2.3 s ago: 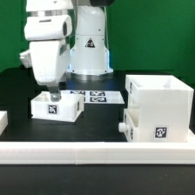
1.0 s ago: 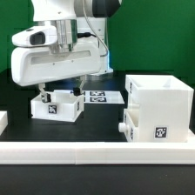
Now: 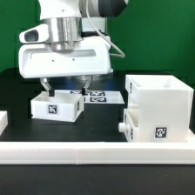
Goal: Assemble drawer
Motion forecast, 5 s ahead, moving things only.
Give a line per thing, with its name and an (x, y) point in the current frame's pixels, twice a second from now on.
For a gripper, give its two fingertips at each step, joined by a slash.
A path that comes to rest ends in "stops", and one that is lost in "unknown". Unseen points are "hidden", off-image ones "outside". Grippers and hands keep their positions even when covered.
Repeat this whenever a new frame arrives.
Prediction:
white drawer with knob: (58, 106) (58, 106) (58, 106) (56, 106) (56, 106) (63, 104) (71, 102) (80, 101) (86, 102) (93, 103) (99, 105)
gripper: (53, 96)/(81, 95) (58, 102)/(85, 101) (63, 109)/(89, 108) (72, 109)/(81, 109) (76, 109)/(78, 109) (87, 101)/(88, 101) (97, 98)/(99, 98) (96, 99)/(98, 98) (95, 99)/(96, 98) (93, 100)/(93, 100) (92, 102)/(92, 102)

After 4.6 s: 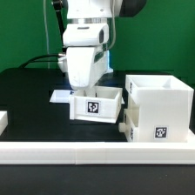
white drawer with knob: (95, 104) (101, 106) (104, 108) (106, 108) (106, 108) (108, 107) (109, 107) (110, 107) (112, 108) (115, 108) (117, 108)
gripper: (92, 101)/(92, 100) (93, 103)/(93, 102) (95, 105)/(95, 104) (96, 104)/(96, 104) (96, 104)/(96, 104) (97, 103)/(97, 103) (97, 103)/(97, 103) (100, 104)/(100, 104) (100, 104)/(100, 104) (102, 105)/(101, 104) (107, 105)/(107, 104)

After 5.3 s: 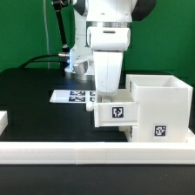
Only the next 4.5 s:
white drawer with knob: (117, 108) (116, 109) (116, 109) (116, 109) (116, 109) (120, 109) (131, 107) (136, 108) (139, 110) (151, 110)
white drawer cabinet: (158, 107) (158, 108) (158, 108) (158, 108) (158, 108) (159, 109) (161, 109) stops
gripper: (106, 105)/(106, 104) (106, 106)/(106, 99) (87, 79)/(89, 73) (64, 91)/(67, 83) (69, 118)/(71, 106) (84, 120)/(86, 108) (94, 116)/(99, 104) (98, 116)/(102, 104) (105, 118)/(107, 106) (115, 119)/(113, 106)

